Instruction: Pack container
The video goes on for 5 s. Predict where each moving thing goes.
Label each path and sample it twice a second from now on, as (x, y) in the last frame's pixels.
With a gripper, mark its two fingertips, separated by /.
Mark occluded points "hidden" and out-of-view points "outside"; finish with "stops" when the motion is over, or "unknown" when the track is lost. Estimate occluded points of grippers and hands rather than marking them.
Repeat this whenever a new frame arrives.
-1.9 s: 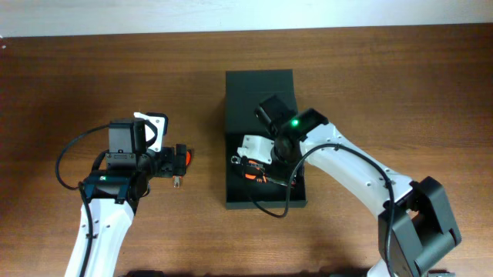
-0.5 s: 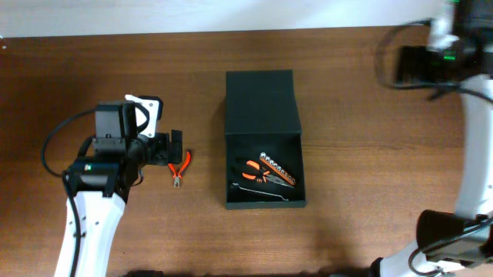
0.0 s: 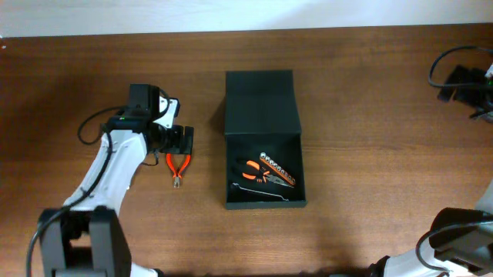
small red-handled cutting pliers: (179, 167) (179, 167) (179, 167) (179, 167) (179, 167) (178, 168) (173, 170) (192, 153) (215, 132) (252, 134) (261, 149)
robot's left gripper: (155, 140)/(190, 142) (145, 160)/(180, 155) (149, 167)/(180, 162) (155, 174)/(182, 169) (155, 170)/(182, 164) (153, 172)/(177, 165) (152, 177)/(171, 172) (161, 171)/(163, 171) (182, 138)/(184, 138) (257, 124)/(258, 126) (264, 150)/(265, 152)
robot's right gripper: (441, 96)/(483, 117) (422, 120)/(462, 138) (420, 124)/(459, 142) (418, 129)/(458, 147) (418, 129)/(458, 147) (418, 129)/(458, 148) (418, 129)/(458, 148) (418, 129)/(457, 147) (418, 128)/(458, 145) stops

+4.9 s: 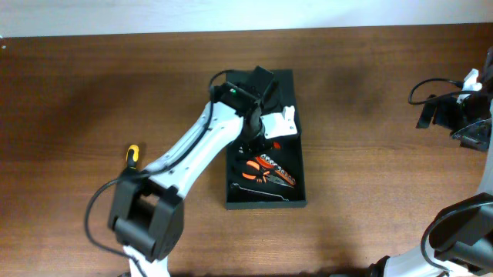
small red-handled cutting pliers: (261, 144) (258, 168) stops
robot's left gripper: (265, 144)/(265, 146) (260, 149)/(266, 167) (223, 104)/(247, 135) (80, 132)/(131, 134) (99, 170)/(137, 162) (107, 162)/(143, 161) (118, 163)/(152, 166) (122, 169)/(155, 171) (118, 170)/(152, 170) (124, 168)/(154, 168) (133, 171)/(146, 171)

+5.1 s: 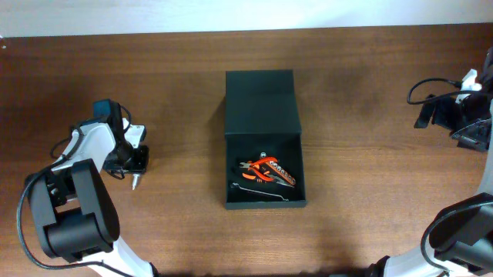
yellow and black screwdriver: (138, 165) (140, 149) (151, 122) (253, 119) (270, 148) (259, 170) (256, 184) (257, 189) stops
robot's left gripper: (134, 172)/(145, 171) (136, 172)/(143, 172) (146, 129)/(154, 130) (260, 117)/(262, 125) (269, 148)/(270, 155) (259, 169)/(260, 177) (252, 143)/(261, 169) (196, 83)/(203, 86) (194, 73)/(194, 73) (209, 99)/(209, 99) (214, 118)/(214, 118)
robot's right gripper: (417, 126)/(456, 143) (417, 126)/(456, 143) (417, 126)/(456, 143) (417, 126)/(456, 143) (417, 126)/(456, 143) (417, 125)/(456, 143) (414, 121)/(452, 136) (390, 80)/(390, 80) (343, 100)/(343, 100) (332, 112)/(332, 112) (327, 119)/(327, 119)

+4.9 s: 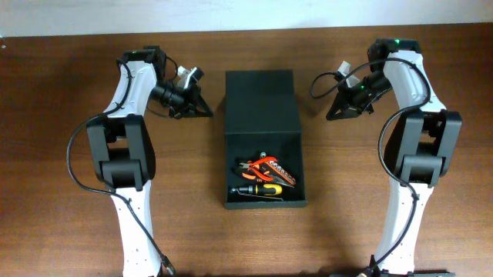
dark box with hinged lid: (263, 140) (263, 140) (263, 140) (263, 140) (263, 138) (263, 136) (262, 130) (262, 122) (266, 120) (268, 124) (269, 142)
robot's left gripper: (213, 114)/(213, 114) (224, 129)/(224, 129) (229, 130)/(229, 130) (230, 126)/(230, 126) (229, 124)/(229, 124) (229, 119)/(229, 119) (229, 109)/(229, 109) (227, 94)/(227, 94) (230, 87)/(230, 87) (236, 84)/(236, 84) (240, 80)/(240, 80)
robot's right gripper: (328, 118)/(328, 118) (319, 125)/(319, 125) (312, 132)/(312, 132) (302, 137)/(302, 137) (296, 133)/(296, 133) (294, 127)/(294, 127) (294, 113)/(294, 113) (296, 108)/(296, 108) (299, 95)/(299, 95) (307, 86)/(307, 86) (320, 78)/(320, 78)

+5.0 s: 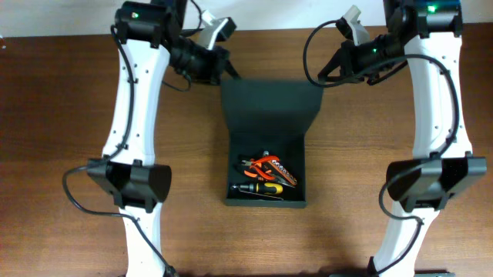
dark box with hinged lid: (269, 142) (266, 170) stops
robot's left gripper: (240, 80)/(240, 80) (256, 94)/(256, 94) (206, 128)/(206, 128) (166, 121)/(166, 121) (159, 129)/(159, 129) (165, 150)/(165, 150) (165, 150)/(165, 150) (165, 151)/(165, 151) (140, 151)/(140, 151) (148, 178)/(148, 178) (127, 177)/(167, 173)
robot's right gripper: (320, 78)/(320, 78) (321, 111)/(321, 111) (351, 114)/(351, 114) (409, 134)/(409, 134) (347, 157)/(347, 157) (295, 174)/(295, 174) (290, 181)/(290, 181) (290, 180)/(291, 180) (363, 141)/(363, 141) (378, 176)/(387, 176) (358, 182)/(397, 185)

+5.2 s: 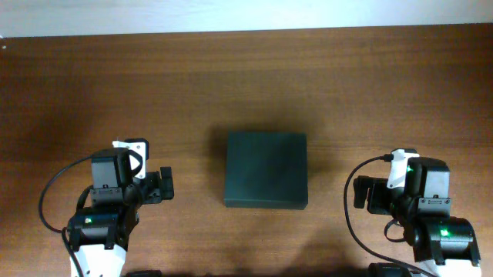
robot's left gripper: (127, 177)/(167, 173) (127, 177)/(167, 173) (127, 177)/(167, 173) (127, 177)/(167, 173) (127, 177)/(167, 173) (127, 177)/(167, 173) (127, 177)/(167, 173) (126, 177)/(166, 173) (118, 167)/(163, 165) (117, 172)/(161, 168) (129, 173)/(171, 173)
robot's right gripper: (357, 182)/(396, 186) (354, 185)/(392, 189) (372, 181)/(416, 185) (393, 154)/(444, 159) (367, 157)/(413, 157) (351, 167)/(393, 164) stops

